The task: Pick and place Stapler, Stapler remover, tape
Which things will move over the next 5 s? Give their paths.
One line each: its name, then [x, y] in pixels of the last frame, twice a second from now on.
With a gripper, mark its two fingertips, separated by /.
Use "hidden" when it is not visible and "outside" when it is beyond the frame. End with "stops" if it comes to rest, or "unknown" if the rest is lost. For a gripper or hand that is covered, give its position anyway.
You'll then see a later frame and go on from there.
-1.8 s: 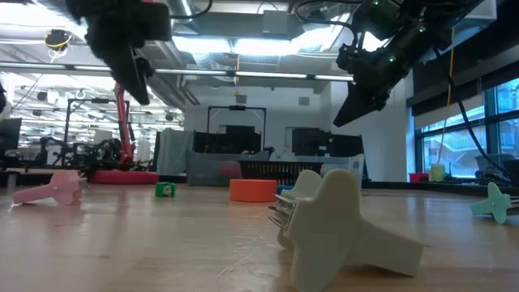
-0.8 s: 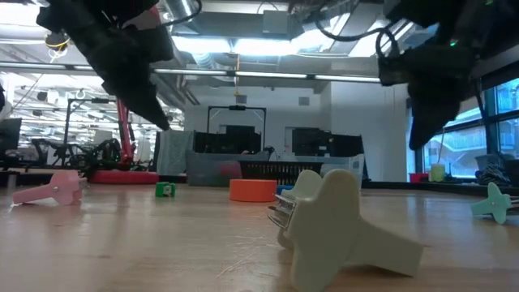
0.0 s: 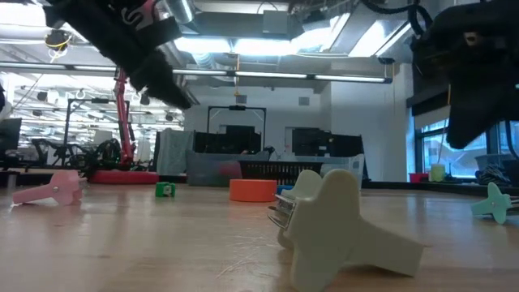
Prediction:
mint green staple remover: [496, 204] [496, 204] [496, 204] [508, 204] [465, 195] [422, 186] [331, 130] [333, 135] hidden hidden hidden
robot's left gripper: [187, 104]/[190, 108] [219, 77]/[221, 80] [219, 83]/[221, 85] [217, 87]/[219, 87] [220, 84]/[221, 84] [220, 85]/[221, 84] [222, 106]/[223, 106] [230, 90]/[233, 87] [237, 69]/[241, 65] [238, 68]/[241, 64] [234, 84]/[235, 81]
robot's right gripper: [452, 144]/[455, 148] [495, 180]/[510, 191] [500, 177]/outside outside outside [421, 194]/[424, 195] [333, 138]/[334, 138] [338, 138]/[339, 138] [343, 168]/[344, 167] [332, 156]/[342, 154] [327, 91]/[331, 99]

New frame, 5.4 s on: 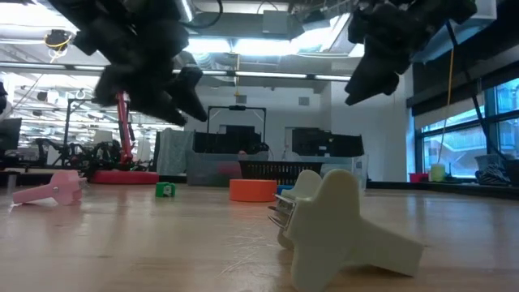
small green stapler: [165, 190] [169, 190] [172, 190] [175, 191] [250, 133] [281, 144] hidden hidden hidden hidden hidden
robot's left gripper: [206, 119]/[189, 123] [195, 144]/[169, 158] [186, 184]/[156, 196] [181, 191]/[165, 198] [245, 134]/[243, 137] [280, 140]/[280, 142] [277, 152]/[276, 162] [248, 123]/[247, 125] [163, 98]/[154, 85] [111, 141]/[103, 138] [140, 145]/[133, 136]
robot's right gripper: [347, 93]/[348, 104] [336, 84]/[337, 96] [336, 84]/[337, 96] [335, 83]/[336, 95] [334, 81]/[335, 94] [334, 82]/[336, 94] [337, 85]/[338, 97] [343, 91]/[344, 102] [344, 92]/[345, 103] [342, 90]/[343, 101] [339, 87]/[340, 98]

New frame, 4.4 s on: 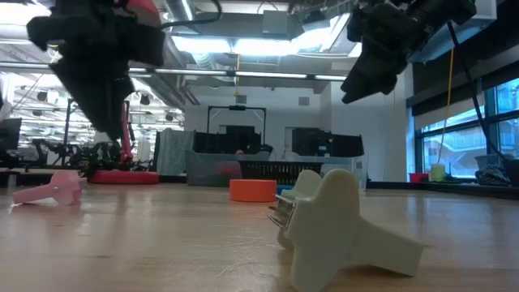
pink staple remover: [54, 189] [54, 189] [54, 189] [29, 189] [29, 189] [29, 189] [29, 189] [75, 166] [158, 96] [226, 32] [227, 22]
robot's left gripper: [115, 137]/[106, 132] [137, 146]/[132, 141] [99, 163]/[97, 161] [70, 183]/[64, 178] [54, 160]/[36, 145] [48, 160]/[30, 147] [35, 197]/[16, 191] [51, 201]/[48, 201] [183, 78]/[181, 77] [235, 18]/[234, 16] [231, 13]/[229, 11]
robot's right gripper: [343, 91]/[344, 103] [339, 87]/[340, 98] [340, 88]/[341, 99] [340, 87]/[341, 99] [340, 87]/[340, 99] [339, 87]/[341, 99] [339, 87]/[341, 99] [339, 87]/[341, 99] [338, 85]/[339, 98] [333, 80]/[334, 93] [302, 21]/[301, 37]

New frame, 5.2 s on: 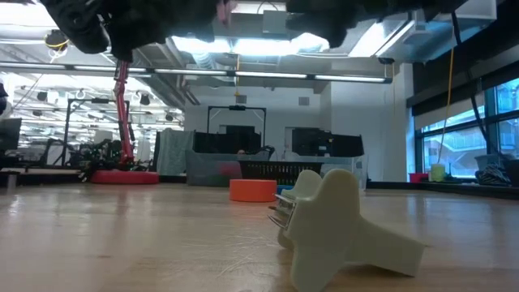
pink staple remover: [225, 11] [230, 9] [229, 8] [230, 8] [230, 5] [230, 4] [236, 10] [249, 21] [261, 32] hidden hidden
robot's left gripper: outside outside outside outside outside outside outside outside [246, 32]/[234, 18] [247, 45]/[239, 33] [247, 40]/[238, 27]
robot's right gripper: [287, 9]/[287, 25] outside/[252, 16] [243, 1]/[245, 15] outside/[244, 5] outside/[244, 4] outside/[244, 3] [243, 0]/[243, 1] [245, 10]/[245, 10] [271, 19]/[271, 19] [308, 109]/[308, 109] [317, 130]/[317, 130]

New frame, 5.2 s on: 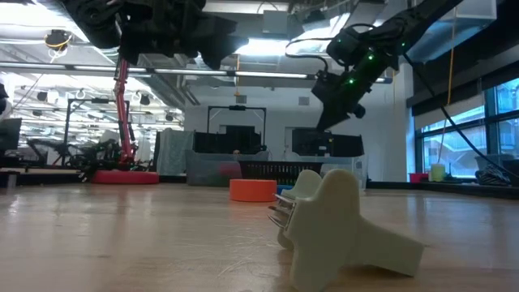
purple tape roll: hidden hidden hidden hidden hidden hidden hidden hidden [350, 94] [322, 75] [288, 51]
robot's left gripper: [247, 41]/[238, 27] [243, 61]/[233, 47] [240, 69]/[230, 55] [219, 104]/[207, 90] [207, 134]/[198, 130] [223, 116]/[216, 113] [224, 115]/[216, 113] [224, 115]/[216, 112] [224, 92]/[216, 84] [217, 43]/[203, 27] [237, 30]/[225, 13]
robot's right gripper: [317, 131]/[317, 131] [333, 140]/[333, 140] [418, 102]/[418, 102] [452, 81]/[452, 81] outside outside outside outside [394, 127]/[394, 127] [272, 34]/[273, 34] [251, 26]/[252, 27]

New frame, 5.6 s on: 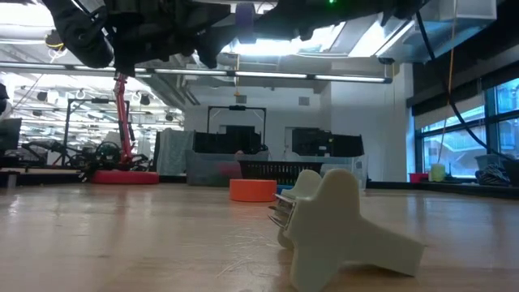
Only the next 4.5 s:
purple tape roll: [246, 23] [237, 37] [234, 63] [233, 92] [222, 125] [208, 158] hidden hidden hidden hidden
robot's left gripper: [243, 27]/[232, 11] [242, 31]/[238, 24] [240, 33]/[238, 31] [240, 95]/[240, 95] [220, 142]/[221, 142] [206, 174]/[207, 174] [202, 162]/[204, 164] [227, 81]/[225, 66] [200, 62]/[188, 41] [188, 65]/[179, 48]
robot's right gripper: [251, 27]/[252, 28] [238, 40]/[239, 40] [242, 36]/[246, 38] [307, 54]/[313, 58] [317, 64]/[322, 67] [323, 71]/[328, 73] [323, 71]/[328, 73] [325, 72]/[330, 75] [316, 100]/[318, 103] [294, 194]/[299, 186]

